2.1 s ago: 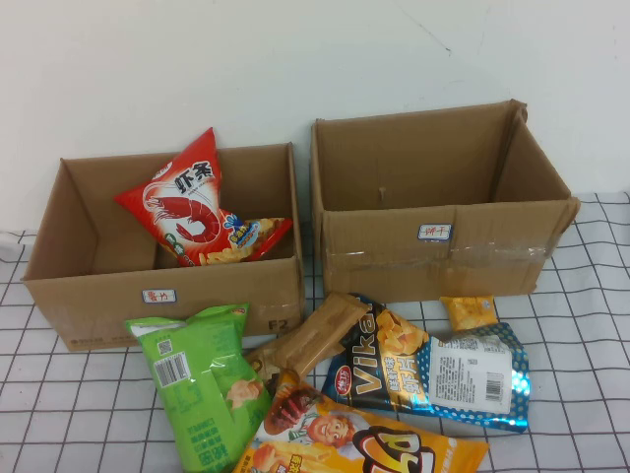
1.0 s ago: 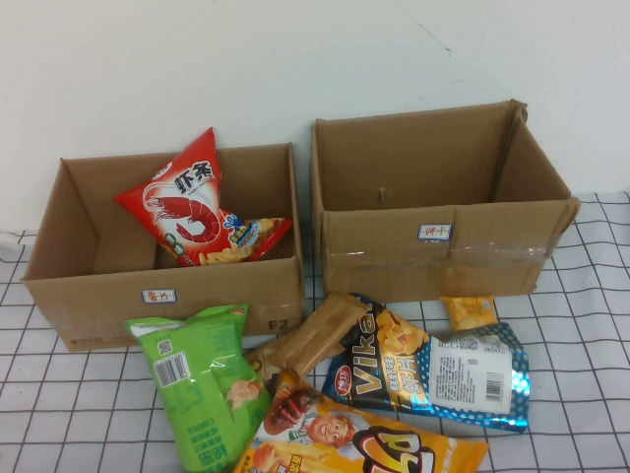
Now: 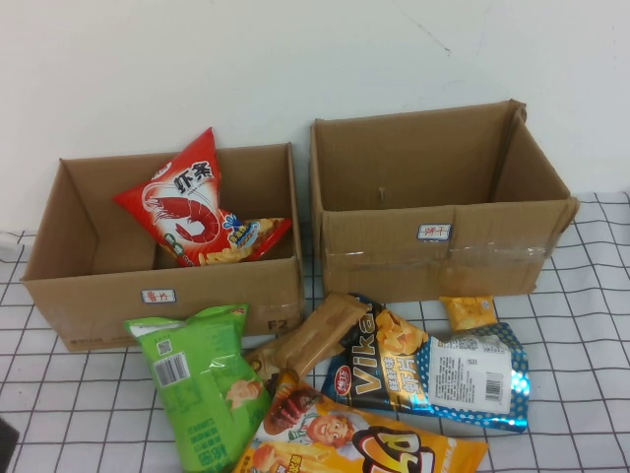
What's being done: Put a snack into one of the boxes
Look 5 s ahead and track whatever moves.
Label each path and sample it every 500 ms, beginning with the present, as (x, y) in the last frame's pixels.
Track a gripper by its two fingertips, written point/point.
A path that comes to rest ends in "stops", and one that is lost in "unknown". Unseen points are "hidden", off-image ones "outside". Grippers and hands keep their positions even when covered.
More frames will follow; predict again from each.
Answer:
green chip bag: (201, 390) (201, 390) (201, 390) (203, 390) (216, 383) (208, 303) (116, 156) (127, 194) (133, 224) (125, 224) (125, 224)
large orange snack bag: (352, 440) (352, 440) (352, 440) (352, 440) (360, 444) (370, 452) stops
robot's left gripper: outside (73, 358)/(94, 363) (124, 350)/(181, 338) (145, 353)/(194, 328) (196, 351)/(208, 344) (226, 261)/(231, 259) (103, 70)/(111, 70) (149, 142)/(172, 141) (65, 101)/(72, 98) (16, 155)/(17, 155) outside

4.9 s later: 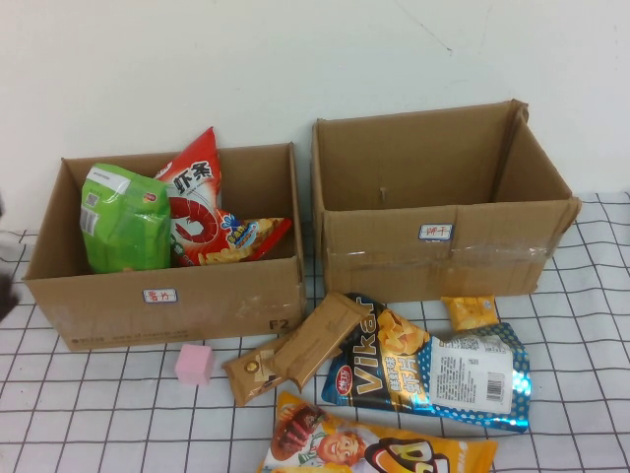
small black and orange snack packet: hidden hidden hidden hidden hidden hidden (216, 325) (278, 112) (353, 90) hidden hidden
robot's left gripper: outside outside outside outside (179, 461)/outside outside (205, 468)/(206, 470) (278, 128)/(280, 129) (373, 129)/(389, 137) (320, 152)/(325, 156) (258, 157)/(258, 157)

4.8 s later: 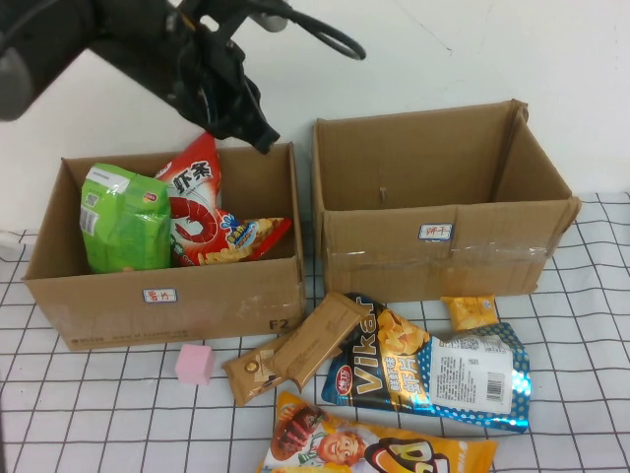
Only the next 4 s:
robot's left gripper: (264, 135)/(264, 135) (208, 222)/(208, 222) (146, 360)/(146, 360) (54, 400)/(54, 400) outside outside outside stops

